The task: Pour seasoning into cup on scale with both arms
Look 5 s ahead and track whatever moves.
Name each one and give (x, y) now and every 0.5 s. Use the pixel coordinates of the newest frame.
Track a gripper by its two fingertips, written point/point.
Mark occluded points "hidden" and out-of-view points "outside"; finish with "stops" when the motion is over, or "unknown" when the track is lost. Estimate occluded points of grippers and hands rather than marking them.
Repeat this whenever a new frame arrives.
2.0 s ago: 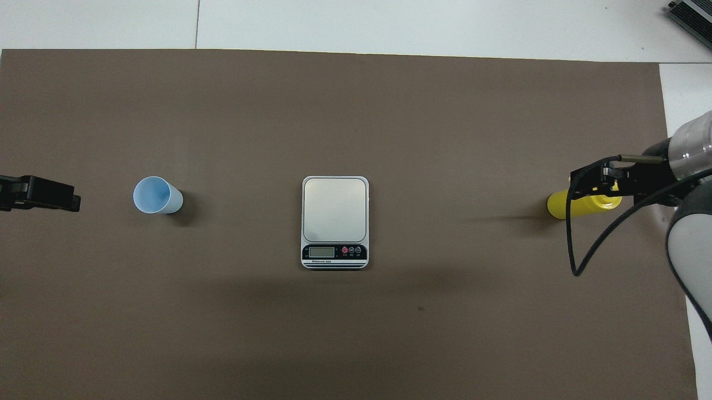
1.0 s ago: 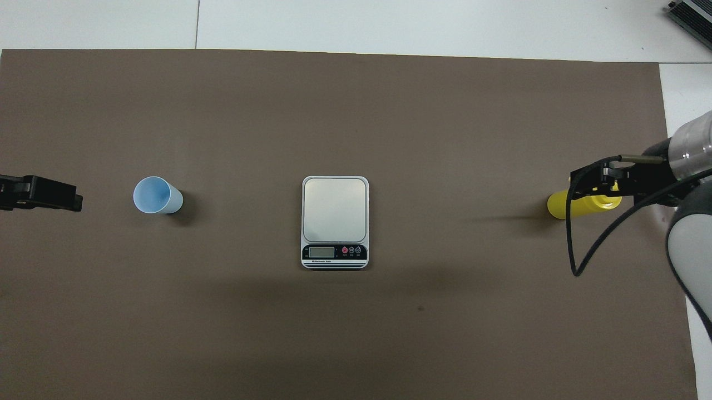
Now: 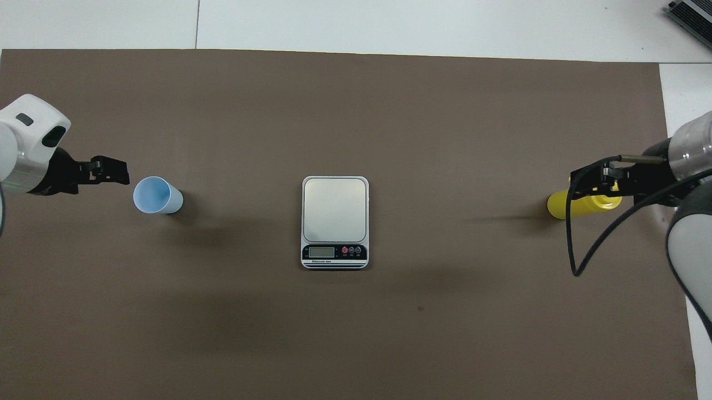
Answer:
blue cup: (158, 196) (158, 196) (158, 196) (154, 190) (167, 174) (255, 172) (294, 178) (326, 198) (332, 202) stops
robot's left gripper: (124, 176)/(77, 187) (136, 182)/(94, 196) (152, 194)/(118, 206) (137, 194)/(136, 194) (131, 173)/(130, 174) (226, 175)/(224, 175) (296, 188)/(295, 188) (313, 200)/(311, 200) (316, 201)/(314, 202) (324, 192)/(289, 199) (245, 179)/(195, 185)

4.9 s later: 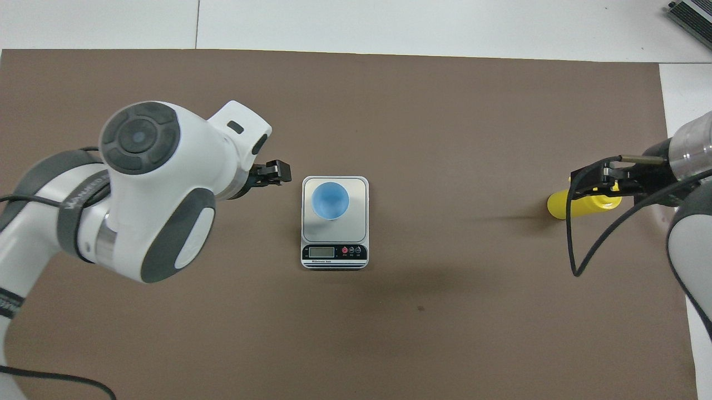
yellow squeeze bottle: (583, 199) (583, 199) (583, 199) (583, 199) (583, 199) (583, 199) (583, 199) (583, 199) (583, 199) (580, 199) (598, 185)
robot's left gripper: (275, 177)/(227, 186) (171, 188)/(115, 188) (114, 201)/(52, 197) (99, 199)/(35, 196) stops
robot's right gripper: (635, 200)/(575, 193) (635, 200)/(575, 193) (638, 200)/(577, 192) (637, 198)/(585, 171) (654, 190)/(615, 154) (655, 180)/(622, 145) (637, 198)/(608, 164) (605, 203)/(580, 169) (586, 213)/(563, 179) (576, 216)/(562, 192) (592, 201)/(580, 176)

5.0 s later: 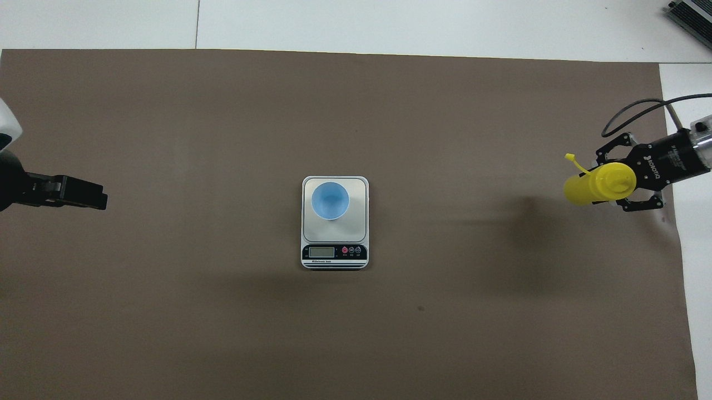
yellow squeeze bottle: (599, 184) (599, 154) (546, 119) (473, 116) (438, 127) (395, 138) (361, 144) (354, 146) (356, 137) (355, 130) (357, 103)
robot's right gripper: (593, 200)/(581, 176) (592, 167)/(583, 139) (539, 132)/(534, 100) (482, 126)/(476, 93) (437, 139)/(428, 110) (399, 145)/(388, 121) (364, 149)/(350, 130) (366, 146)/(351, 129) (362, 136)/(346, 120) (368, 123)/(350, 109) (366, 99)/(348, 84)

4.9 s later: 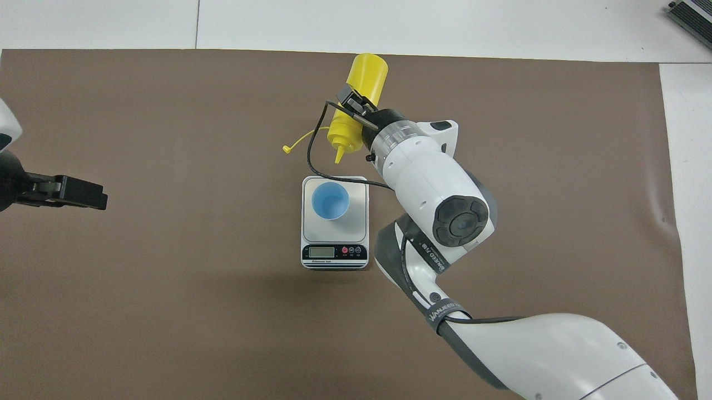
yellow squeeze bottle: (357, 103) (355, 101) (352, 96) (346, 97) (347, 94) (349, 93) (351, 92) (353, 92) (355, 90) stops
robot's right gripper: (365, 105)/(346, 90) (359, 104)/(340, 87) (359, 99)/(341, 82) (354, 98)/(336, 82) (355, 96)/(337, 80) (358, 95)/(340, 78) (360, 94)/(342, 77) (361, 94)/(343, 77) (363, 92)/(346, 76) (366, 90)/(349, 73) (362, 94)/(343, 78)

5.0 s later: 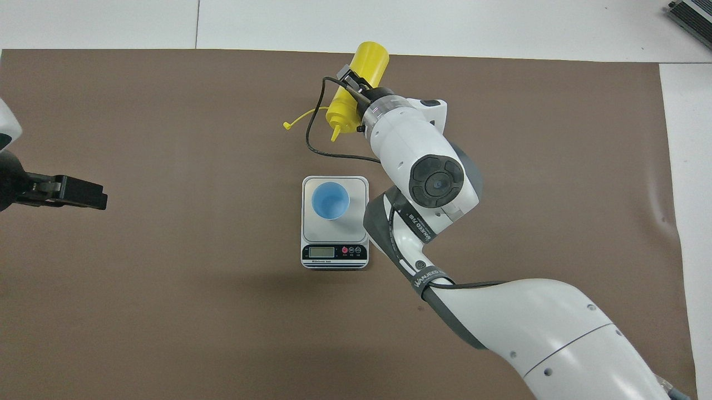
yellow squeeze bottle: (357, 88) (354, 96) (343, 110) (343, 107) (371, 114) (406, 132) (445, 134) (481, 131) (494, 138) (485, 143) (484, 144)
robot's right gripper: (361, 94)/(343, 78) (360, 99)/(339, 87) (353, 111)/(331, 101) (355, 106)/(334, 93) (389, 112)/(369, 94) (416, 145)/(403, 121) (462, 144)/(460, 116) (486, 151)/(486, 124) (498, 157)/(498, 130) (490, 162)/(489, 136) (490, 163)/(488, 137)

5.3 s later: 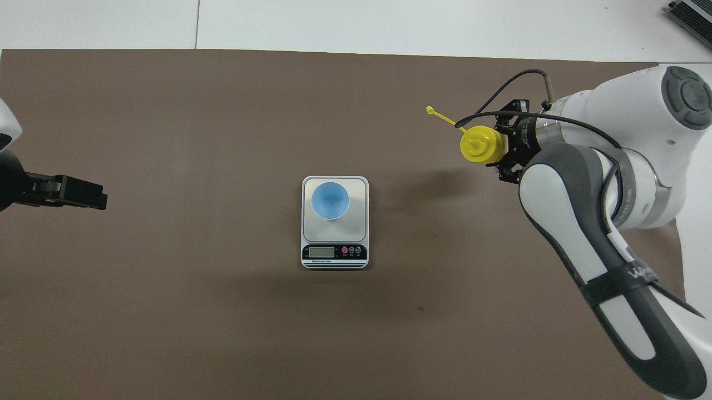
yellow squeeze bottle: (484, 144) (478, 151) (474, 157) (472, 159) (489, 164) (524, 173) (535, 182) (534, 188) (534, 189) (539, 191) (547, 197)
robot's right gripper: (489, 164)/(487, 137) (484, 170)/(482, 143) (479, 175)/(477, 149) (478, 177)/(475, 151) (493, 184)/(494, 159) (522, 192)/(523, 167) (524, 200)/(526, 177) (523, 203)/(525, 180) (524, 202)/(526, 182) (538, 207)/(542, 171) (568, 212)/(570, 165)

